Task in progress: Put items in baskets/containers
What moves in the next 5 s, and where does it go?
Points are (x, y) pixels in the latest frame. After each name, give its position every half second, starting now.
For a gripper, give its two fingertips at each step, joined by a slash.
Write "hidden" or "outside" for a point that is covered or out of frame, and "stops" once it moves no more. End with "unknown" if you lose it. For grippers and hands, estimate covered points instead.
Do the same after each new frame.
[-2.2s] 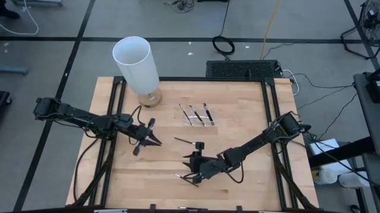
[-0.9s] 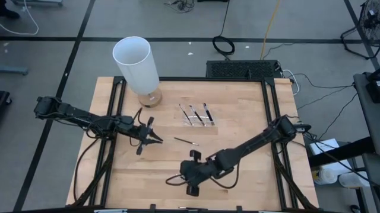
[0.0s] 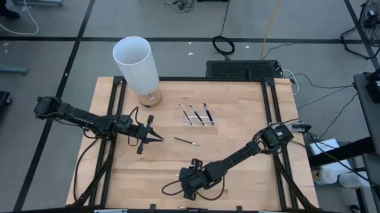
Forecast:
black brush with pale tip: (187, 180) (187, 180) (187, 180) (187, 180) hidden hidden hidden hidden (196, 162) (190, 141) (195, 120)
robot's left gripper: (164, 139)/(163, 141) (164, 139)/(164, 141) (164, 139)/(164, 141) (164, 139)/(164, 141) (164, 140)/(163, 141) (164, 139)/(163, 141) (164, 139)/(164, 141) (164, 140)/(163, 141) (164, 140)/(163, 141) (165, 137)/(164, 139) (165, 129)/(165, 130)
robot's right gripper: (183, 186)/(185, 178) (187, 179)/(188, 172) (197, 174)/(197, 173) (197, 172)/(197, 171) (198, 164)/(198, 164) (202, 160)/(202, 159) (201, 160)/(201, 160) (198, 160)/(198, 160) (195, 159)/(195, 159) (188, 137)/(188, 137) (193, 109)/(193, 109)

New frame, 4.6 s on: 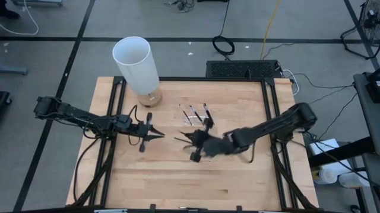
black brush with pale tip: (189, 137) (196, 118) stops
robot's left gripper: (165, 135)/(165, 137) (165, 127)/(165, 129) (165, 125)/(165, 127) (165, 125)/(165, 127) (165, 124)/(165, 126) (165, 124)/(165, 126) (165, 125)/(165, 126) (167, 130)/(167, 132) (183, 142)/(182, 145) (187, 140)/(185, 149) (192, 139)/(189, 147)
robot's right gripper: (187, 133)/(187, 133) (194, 106)/(194, 106) (192, 108)/(192, 108) (194, 110)/(194, 110) (195, 111)/(195, 111) (195, 113)/(195, 113) (194, 114)/(195, 112) (193, 116)/(194, 112) (206, 127)/(206, 127) (210, 132)/(210, 132) (212, 126)/(212, 126)

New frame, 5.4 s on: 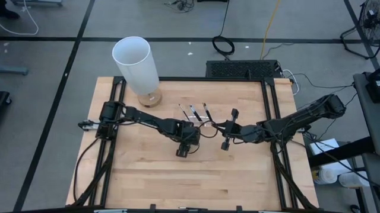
robot's left gripper: (192, 139)/(190, 147) (190, 140)/(188, 147) (187, 145)/(187, 146) (188, 146)/(188, 147) (190, 146)/(190, 146) (190, 146)/(190, 146) (188, 150)/(188, 150) (182, 141)/(182, 141) (171, 136)/(171, 137) (168, 140)/(168, 141) (169, 143)/(169, 143)
robot's right gripper: (212, 124)/(212, 124) (212, 124)/(212, 124) (212, 124)/(212, 124) (212, 124)/(212, 124) (212, 124)/(212, 123) (212, 124)/(212, 124) (212, 124)/(212, 124) (212, 124)/(212, 124) (207, 130)/(207, 130) (186, 146)/(186, 146) (189, 160)/(189, 160)

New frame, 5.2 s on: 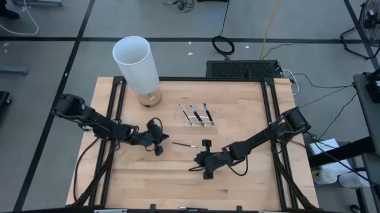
robot's left gripper: (170, 137)/(170, 137) (172, 139)/(172, 139) (173, 142)/(173, 143) (175, 155)/(175, 156) (179, 152)/(179, 153) (176, 148)/(176, 148) (181, 156)/(181, 156) (189, 155)/(189, 155) (184, 157)/(184, 157) (165, 154)/(165, 154) (156, 140)/(156, 142)
robot's right gripper: (193, 161)/(193, 161) (193, 157)/(193, 157) (196, 151)/(196, 151) (195, 148)/(195, 148) (195, 147)/(195, 147) (194, 146)/(194, 146) (192, 141)/(192, 141) (192, 142)/(192, 142) (192, 144)/(192, 144) (191, 140)/(191, 140) (187, 132)/(187, 129)

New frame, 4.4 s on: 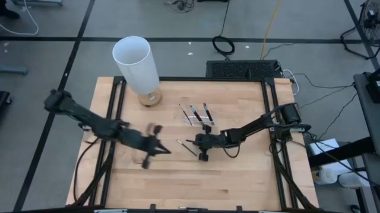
thin black brush with silver ferrule: (186, 148) (186, 148) hidden hidden hidden hidden hidden hidden hidden (180, 144) (181, 141)
robot's left gripper: (172, 153)/(172, 154) (156, 142)/(156, 143) (156, 141)/(156, 141) (157, 135)/(157, 135) stops
robot's right gripper: (192, 144)/(192, 144) (191, 131)/(191, 130) (174, 151)/(176, 144) (178, 146)/(181, 140) (180, 145)/(184, 140) (179, 150)/(182, 144) (183, 149)/(185, 144) (190, 149)/(191, 149) (187, 147)/(187, 147) (178, 143)/(178, 143) (178, 138)/(178, 138)

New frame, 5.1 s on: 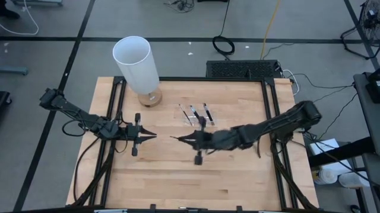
thin black brush with silver ferrule: (182, 140) (198, 127) (202, 119) (206, 110) (206, 112) (207, 115) stops
robot's right gripper: (179, 137)/(179, 137) (198, 126)/(198, 126) (202, 119)/(202, 119) (204, 107)/(204, 107) (203, 109)/(203, 109) (205, 110)/(205, 110) (206, 113)/(206, 113) (205, 113)/(206, 112) (206, 112)/(208, 109) (218, 139)/(218, 138) (212, 156)/(212, 156)

